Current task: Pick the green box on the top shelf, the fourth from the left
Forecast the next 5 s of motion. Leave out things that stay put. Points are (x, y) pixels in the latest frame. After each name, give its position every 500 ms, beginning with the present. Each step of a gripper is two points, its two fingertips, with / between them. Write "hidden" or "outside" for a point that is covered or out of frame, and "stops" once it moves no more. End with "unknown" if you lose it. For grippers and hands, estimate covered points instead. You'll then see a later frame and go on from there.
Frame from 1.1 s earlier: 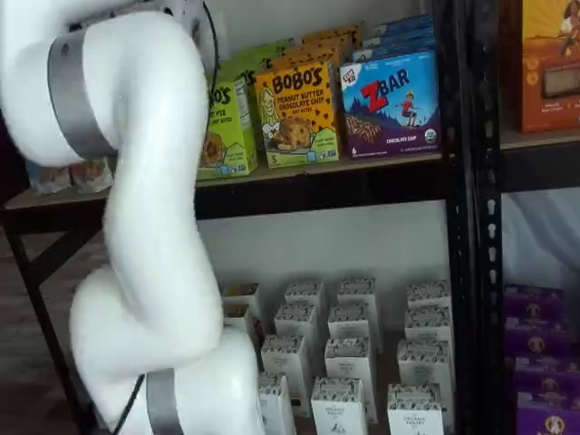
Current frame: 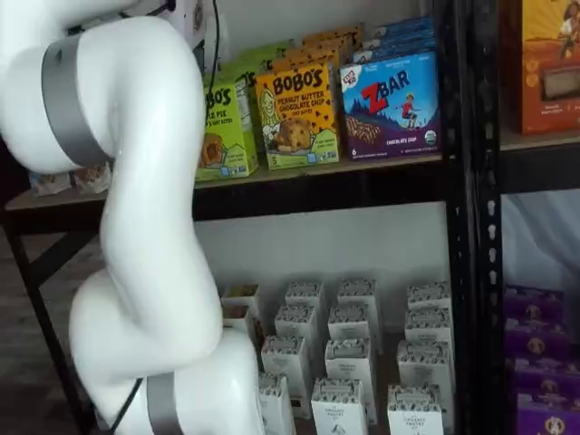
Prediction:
white robot gripper: (167, 77)/(195, 68) (180, 74)/(207, 65) (188, 81)/(215, 71) (192, 90)/(217, 79) (194, 98)/(217, 87) (195, 102)/(211, 92) (195, 104)/(207, 95) stops

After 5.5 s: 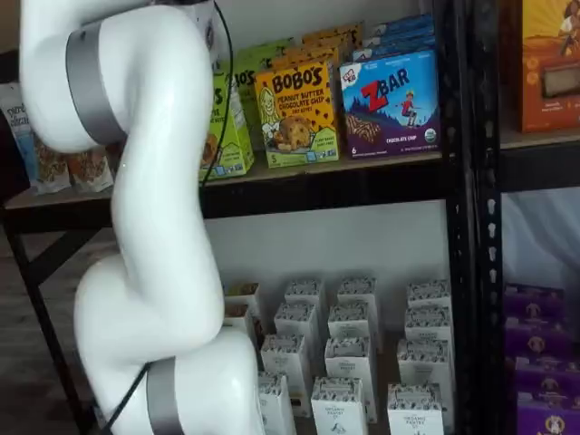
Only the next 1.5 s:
green Bobo's apple pie box: (212, 126) (203, 126) (199, 132) (202, 147)
white robot gripper: (191, 100)/(202, 91) (180, 96)/(191, 87) (175, 102)/(186, 93) (176, 118)/(188, 108)

